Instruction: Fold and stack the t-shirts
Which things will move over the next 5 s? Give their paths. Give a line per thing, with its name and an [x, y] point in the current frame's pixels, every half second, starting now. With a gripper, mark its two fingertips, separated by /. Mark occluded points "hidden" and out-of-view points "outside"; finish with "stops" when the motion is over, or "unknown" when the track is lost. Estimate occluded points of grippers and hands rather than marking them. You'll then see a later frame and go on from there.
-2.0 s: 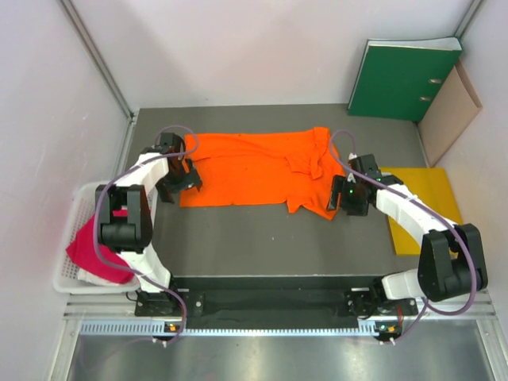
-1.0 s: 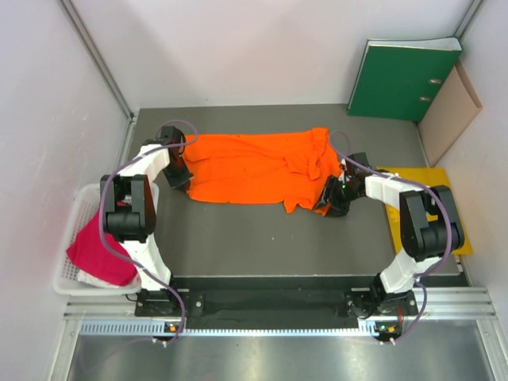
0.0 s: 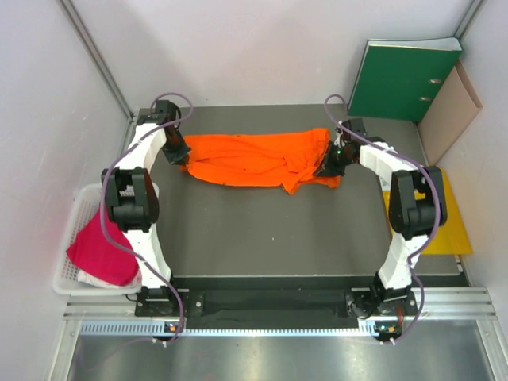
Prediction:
robot's left gripper: [186, 165]/[186, 165] [189, 172]/[189, 172] [190, 172]/[190, 172] [190, 175]/[190, 175] [190, 175]/[190, 175] [189, 176]/[189, 176] [187, 172]/[187, 172] [187, 158]/[187, 158] [181, 166]/[200, 153] stops
robot's right gripper: [316, 175]/[316, 175] [310, 159]/[327, 167] [304, 179]/[316, 186] [281, 190]/[291, 197] [280, 183]/[286, 187] [284, 184]/[284, 184] [288, 165]/[288, 165] [285, 152]/[285, 152] [288, 148]/[289, 148] [286, 140]/[294, 142] [313, 156]/[327, 160]

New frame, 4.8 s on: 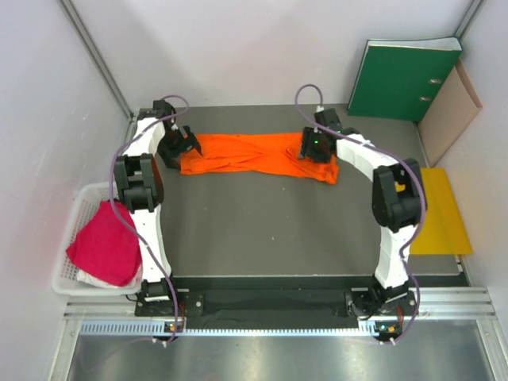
robot's left gripper: [182, 169]/[201, 155] [182, 171]/[201, 158] [182, 172]/[201, 159] [182, 173]/[201, 160] [182, 172]/[201, 160] [184, 170]/[200, 159] [194, 162]/[196, 161] [187, 159]/[193, 148] [180, 164]/[192, 144] [186, 174]/[199, 158] [197, 166]/[197, 166]
robot's right gripper: [301, 157]/[315, 160] [320, 156]/[333, 161] [317, 166]/[328, 170] [318, 167]/[319, 168] [319, 147]/[319, 147] [318, 135]/[318, 135] [321, 135]/[340, 141] [323, 141]/[344, 147] [325, 165]/[345, 171] [325, 177]/[336, 180] [337, 177]/[337, 177]

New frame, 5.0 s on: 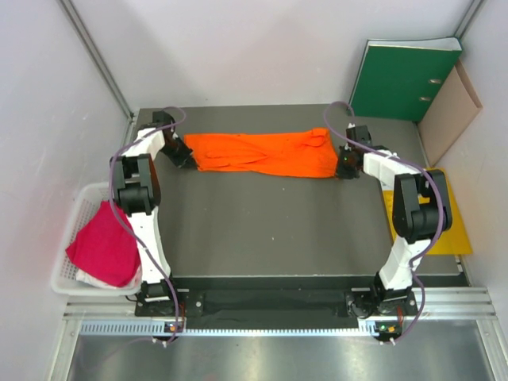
robot's left gripper: [197, 167]/[197, 167] [184, 181]/[202, 165] [186, 177]/[203, 162] [187, 159]/[198, 149] [189, 167]/[201, 158] [181, 169]/[190, 164] [187, 171]/[187, 171] [207, 172]/[207, 172] [250, 160]/[250, 160] [273, 170]/[273, 170] [273, 166]/[273, 166]
robot's right gripper: [338, 176]/[338, 176] [341, 176]/[352, 177] [340, 168]/[359, 172] [339, 167]/[358, 170] [337, 166]/[356, 170] stops

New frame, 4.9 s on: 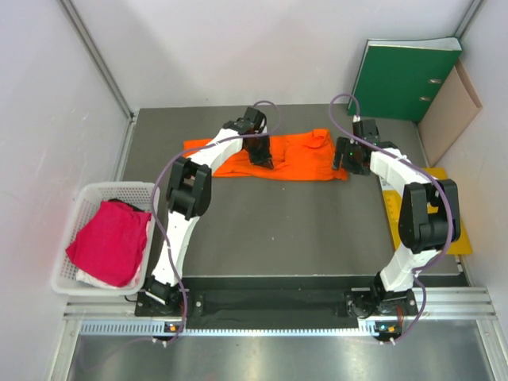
orange t-shirt: [264, 156] [264, 156] [264, 156] [263, 156] [259, 156] [257, 156] [257, 156] [256, 155] [262, 164] [272, 178] [273, 185]
robot's left gripper: [273, 167]/[273, 167] [279, 167]/[279, 167] [272, 172]/[272, 172] [254, 166]/[254, 166] [238, 157]/[238, 157] [230, 149]/[233, 148] [182, 148]/[205, 140] [190, 152]/[196, 149] [198, 170]/[198, 170] [248, 219]/[248, 219] [224, 221]/[251, 218]
robot's right gripper: [335, 168]/[353, 172] [335, 169]/[353, 173] [335, 171]/[353, 175] [334, 172]/[353, 176] [334, 172]/[353, 176] [334, 170]/[353, 174] [317, 175]/[335, 183] [312, 172]/[326, 180] [318, 158]/[318, 158] [305, 132]/[310, 134] [303, 135]/[322, 140]

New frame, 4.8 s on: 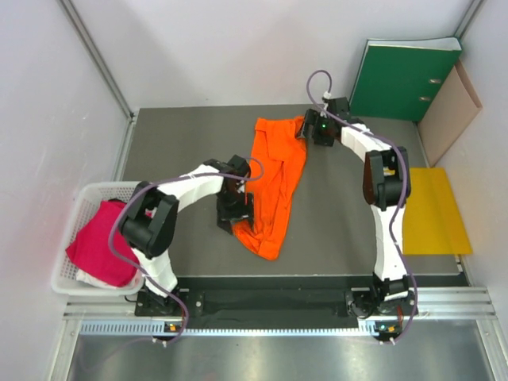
orange t-shirt: [273, 185] [273, 185] [273, 185] [272, 187] [272, 192] [271, 194] stops
robot's left gripper: [233, 234]/[253, 230] [225, 223]/[246, 221] [236, 223]/[243, 223] [233, 239]/[233, 239] [235, 251]/[235, 251] [222, 225]/[248, 224] [253, 252]/[272, 257] [267, 256]/[283, 265] [274, 255]/[274, 255] [260, 257]/[262, 258] [256, 238]/[279, 247]
robot's right gripper: [297, 137]/[314, 143] [308, 155]/[327, 161] [314, 181]/[333, 189] [313, 183]/[332, 191] [307, 177]/[325, 186] [307, 183]/[325, 191] [308, 186]/[326, 194] stops

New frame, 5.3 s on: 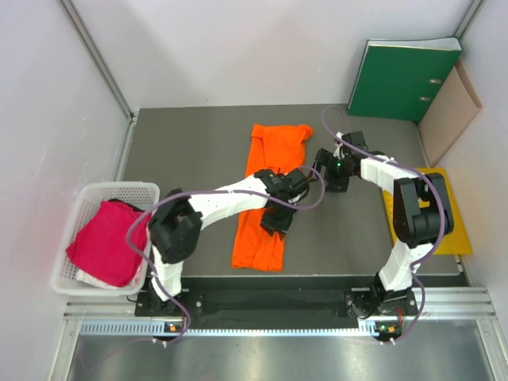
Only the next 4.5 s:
robot's left gripper: [273, 235]/[282, 239] [273, 234]/[273, 234] [253, 229]/[253, 229] [250, 207]/[269, 209] [279, 177]/[290, 177] [278, 179]/[278, 179] [251, 178]/[265, 176] [241, 178]/[262, 176] [242, 174]/[255, 170] [251, 170]/[251, 170]
robot's right gripper: [306, 182]/[324, 190] [306, 182]/[324, 190] [306, 182]/[324, 190] [306, 182]/[324, 190] [307, 182]/[326, 189] [311, 181]/[329, 189] [310, 182]/[328, 190] [303, 164]/[319, 173] [294, 135]/[307, 145] [290, 128]/[293, 130]

